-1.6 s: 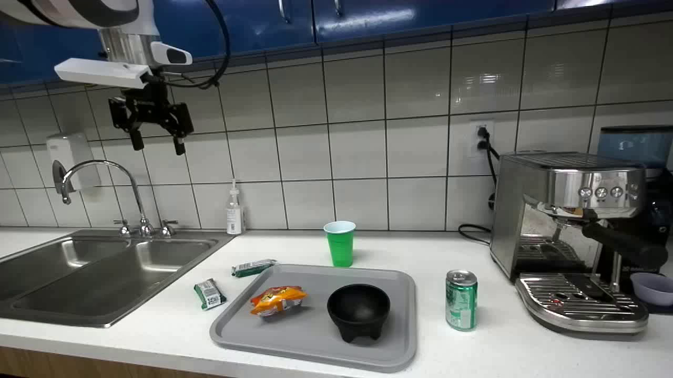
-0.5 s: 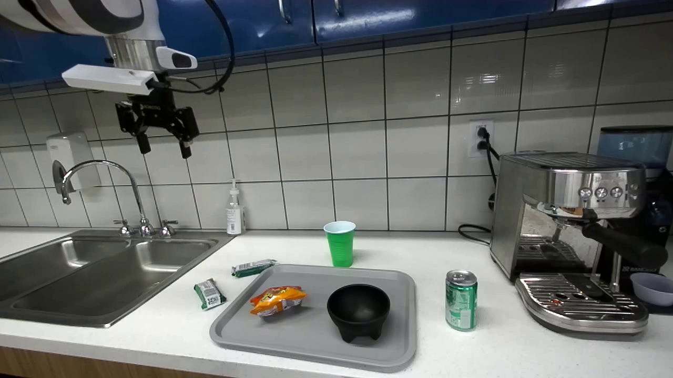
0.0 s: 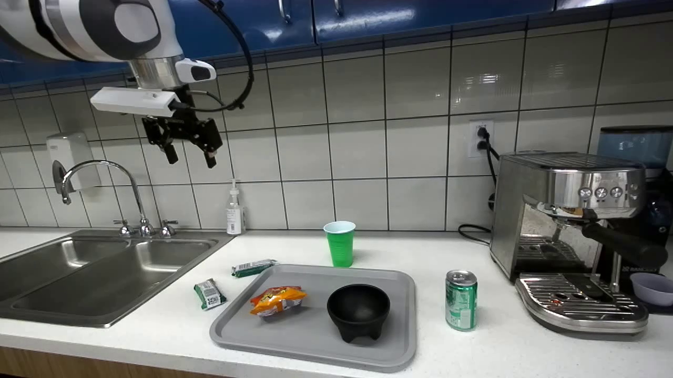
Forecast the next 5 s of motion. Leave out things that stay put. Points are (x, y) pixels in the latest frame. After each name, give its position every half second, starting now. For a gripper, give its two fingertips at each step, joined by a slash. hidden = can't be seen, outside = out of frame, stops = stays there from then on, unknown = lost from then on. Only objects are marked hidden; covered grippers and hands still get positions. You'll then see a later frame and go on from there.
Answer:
gripper: (212, 165)/(176, 162) (233, 172)/(198, 170) (260, 178)/(226, 177) (286, 191)/(253, 191) (302, 212)/(270, 211) (313, 242)/(283, 237) (326, 265)/(297, 255) (342, 281)/(313, 269) (344, 295)/(319, 279) (350, 300)/(326, 282) (353, 300)/(331, 284)

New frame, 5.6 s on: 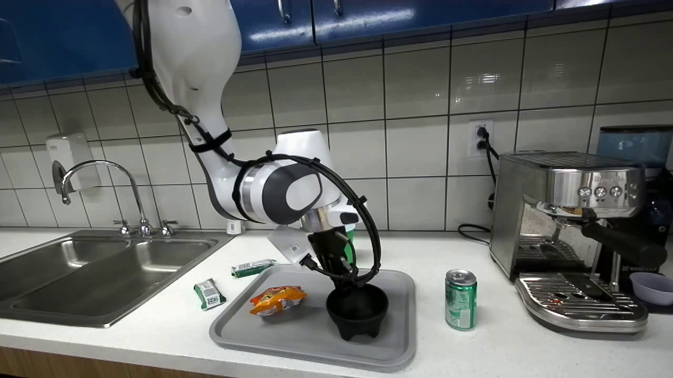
black footed bowl: (356, 310) (360, 302) (359, 289) (369, 269) (390, 261) (410, 254) (429, 252) (437, 256) (439, 258) (439, 260) (439, 264)
gripper: (346, 296)/(341, 292) (345, 288)/(343, 287) (344, 276)/(342, 274) (354, 257)/(351, 256) (373, 240)/(370, 239) (391, 238)/(389, 237) (412, 243)/(409, 242) (420, 247)/(417, 247) (421, 250)/(418, 249) stops

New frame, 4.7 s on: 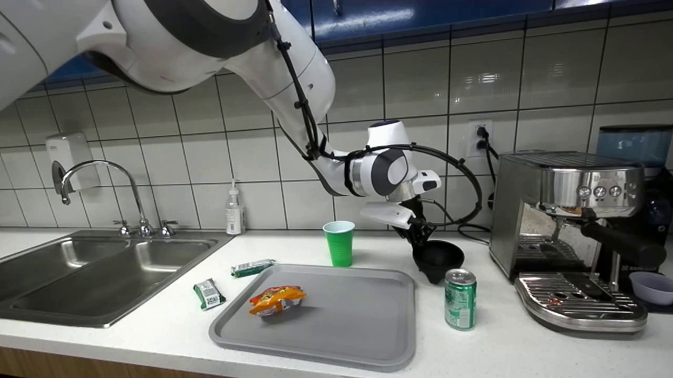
gripper: (421, 253)/(418, 252) (425, 254)/(417, 252) (434, 247)/(409, 242) (436, 238)/(407, 232) (434, 237)/(404, 231) (437, 242)/(406, 234) (443, 247)/(410, 238) (455, 258)/(419, 246) (466, 278)/(428, 261) (471, 287)/(432, 268) (468, 289)/(431, 269)

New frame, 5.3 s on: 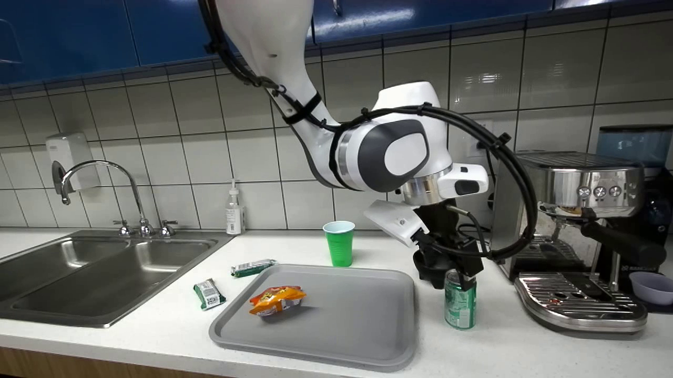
green soda can: (461, 300) (461, 300) (461, 300) (461, 300) (461, 300) (450, 293) (432, 282) (418, 278) (405, 279) (393, 282) (380, 284)
gripper: (469, 288)/(433, 268) (480, 290)/(443, 270) (484, 295)/(448, 276) (485, 300)/(449, 281) (477, 299)/(453, 286) (467, 292)/(443, 280) (447, 278)/(425, 268) (435, 275)/(413, 265) (414, 274)/(393, 265) (397, 279)/(377, 271) (392, 279)/(370, 271)

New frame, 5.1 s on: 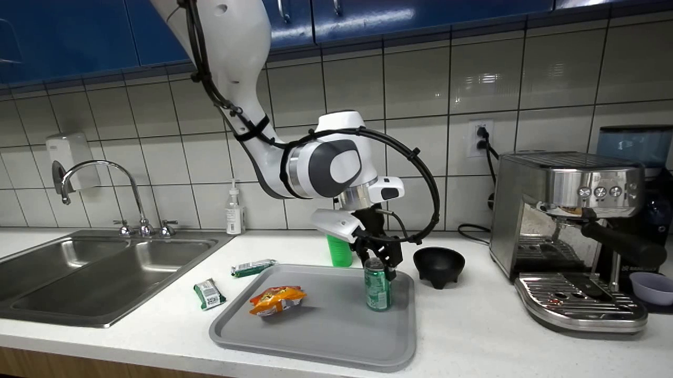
gripper: (392, 278)/(368, 269) (389, 270)/(359, 260) (369, 265)/(338, 256) (342, 265)/(312, 257) (316, 265)/(285, 259) (293, 271)/(258, 270) (283, 282)/(243, 283) (285, 281)/(244, 284) (284, 285)/(243, 290) (281, 287)/(240, 292) (279, 289)/(239, 295)

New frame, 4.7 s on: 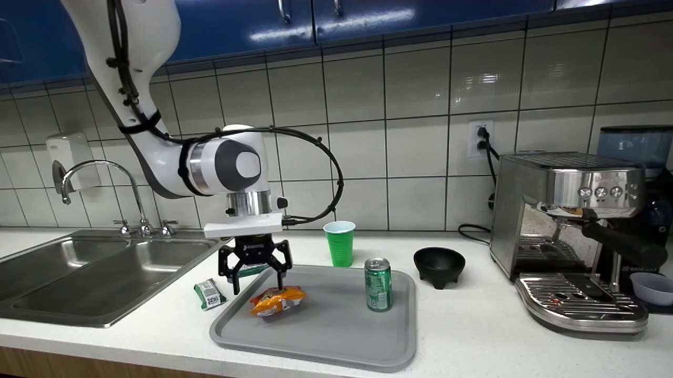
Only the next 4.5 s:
orange snack bag: (279, 300) (279, 300) (277, 301) (270, 302) (267, 302) (268, 301) (269, 289) (271, 273) (274, 255) (286, 242)
gripper: (279, 288)/(239, 294) (278, 290)/(238, 296) (278, 291)/(238, 296) (268, 296)/(250, 299) (260, 298)/(260, 298) (262, 296)/(261, 296) (266, 282)/(265, 282) (268, 265)/(267, 265) (271, 248)/(271, 248) (284, 234)/(283, 234)

